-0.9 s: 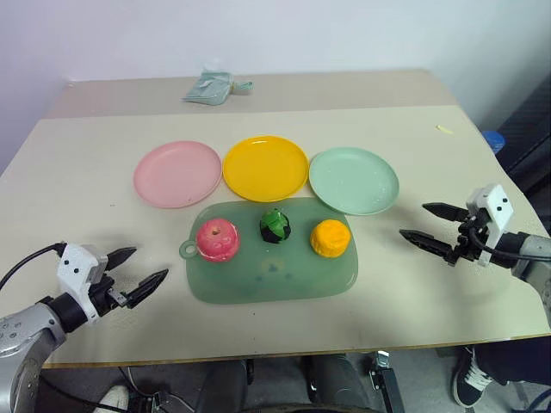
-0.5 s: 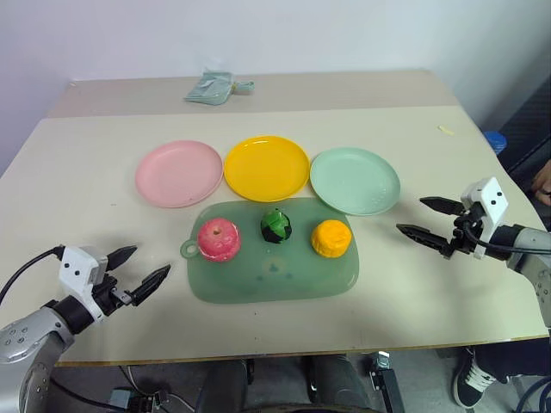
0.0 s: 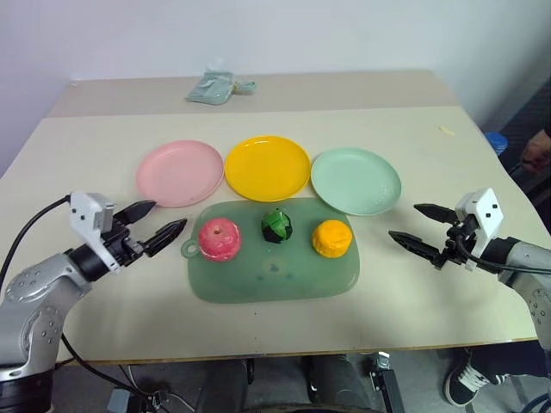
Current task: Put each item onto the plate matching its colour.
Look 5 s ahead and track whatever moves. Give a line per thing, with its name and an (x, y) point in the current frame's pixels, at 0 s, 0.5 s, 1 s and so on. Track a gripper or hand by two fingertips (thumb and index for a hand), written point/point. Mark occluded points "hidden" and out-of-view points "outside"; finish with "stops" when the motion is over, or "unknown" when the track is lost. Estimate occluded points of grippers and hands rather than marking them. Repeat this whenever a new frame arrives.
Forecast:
pink apple-shaped item: (219, 239) (204, 212) (189, 185) (169, 173) stops
green and black toy fruit: (275, 226) (275, 226) (275, 226) (275, 226) (275, 226) (290, 187) (355, 171) (362, 175) stops
yellow cake-shaped item: (331, 238) (331, 238) (331, 238) (331, 238) (331, 238) (331, 238) (331, 238) (332, 238) (318, 222) (255, 171) (254, 172)
left gripper: (157, 202)/(188, 219) (168, 186)/(197, 204) (180, 169)/(206, 190) (159, 157)/(185, 171) (168, 205)/(193, 235) (177, 223)/(201, 256) (214, 238)/(233, 277) (211, 249)/(231, 288) (196, 244)/(218, 280) (146, 228)/(180, 250) (131, 230)/(167, 249)
right gripper: (413, 206)/(388, 231) (387, 213)/(365, 245) (361, 219)/(341, 258) (324, 202)/(303, 241) (282, 208)/(263, 235) (290, 174)/(276, 193) (350, 166)/(338, 184) (347, 199)/(328, 230) (316, 204)/(300, 227) (273, 165)/(258, 184) (362, 197)/(340, 218)
human hand: (523, 158)/(525, 167) (526, 165)/(529, 175) (530, 172)/(533, 183) (525, 176)/(530, 188) (529, 181)/(535, 191) (529, 182)/(535, 192) (526, 181)/(532, 191) (530, 185)/(536, 194) outside outside outside

